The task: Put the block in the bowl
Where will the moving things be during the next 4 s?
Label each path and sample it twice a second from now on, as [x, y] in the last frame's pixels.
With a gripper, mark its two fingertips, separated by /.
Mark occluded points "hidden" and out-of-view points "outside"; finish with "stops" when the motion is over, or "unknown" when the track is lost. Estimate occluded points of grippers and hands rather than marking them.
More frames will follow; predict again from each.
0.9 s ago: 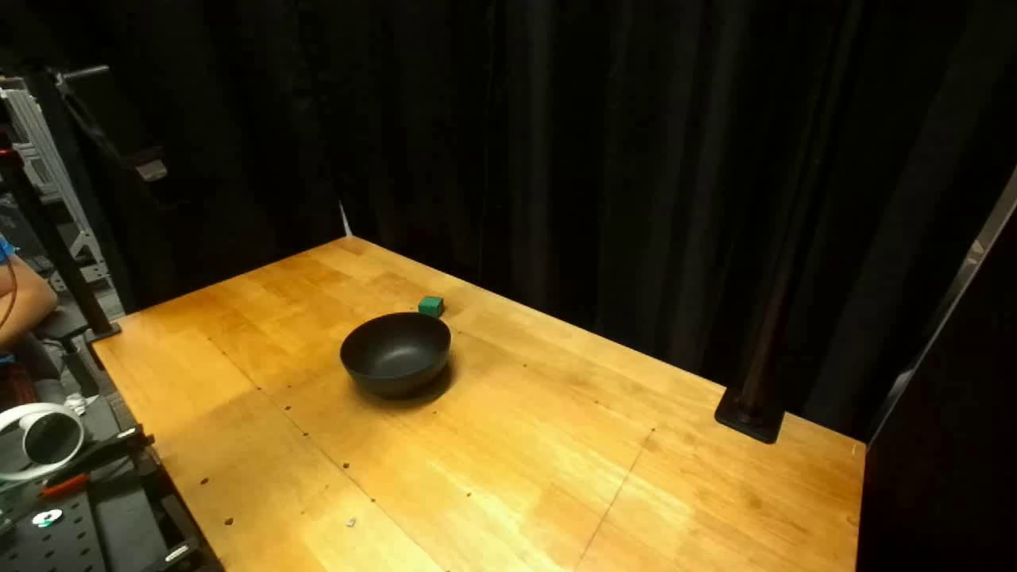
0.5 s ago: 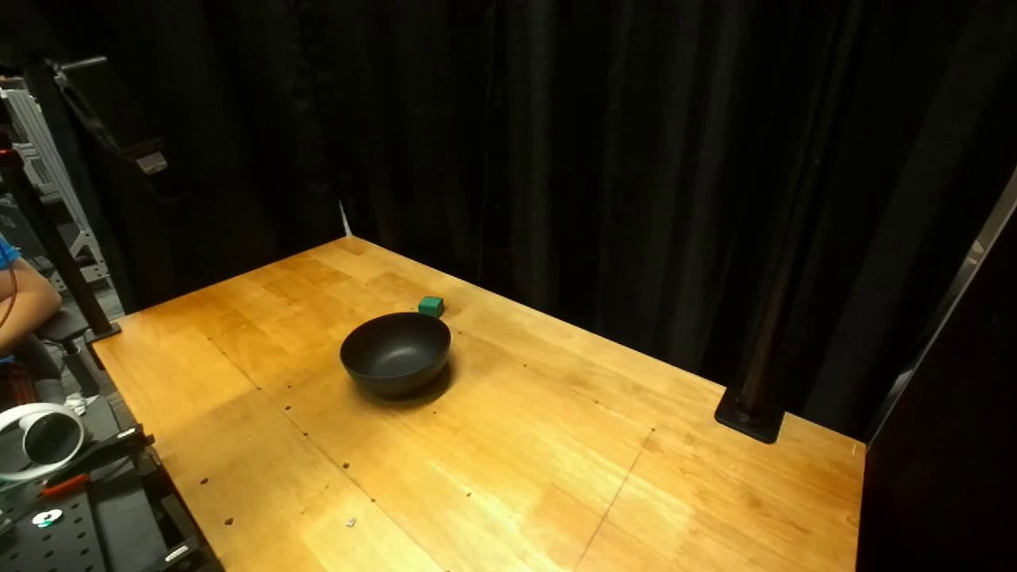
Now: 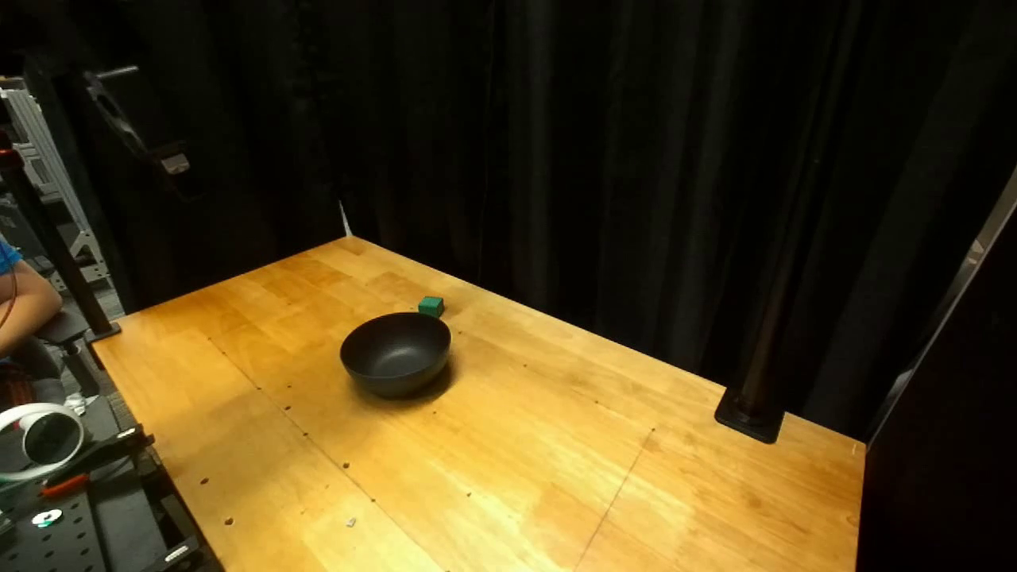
robot gripper: [200, 197]/[176, 189] [297, 216]/[269, 208] [348, 238]/[320, 229] [396, 260]/[369, 250] [443, 281]/[418, 270] [441, 291]/[420, 281] [439, 301]/[422, 293] [436, 309]/[424, 302] [429, 292]/[416, 286]

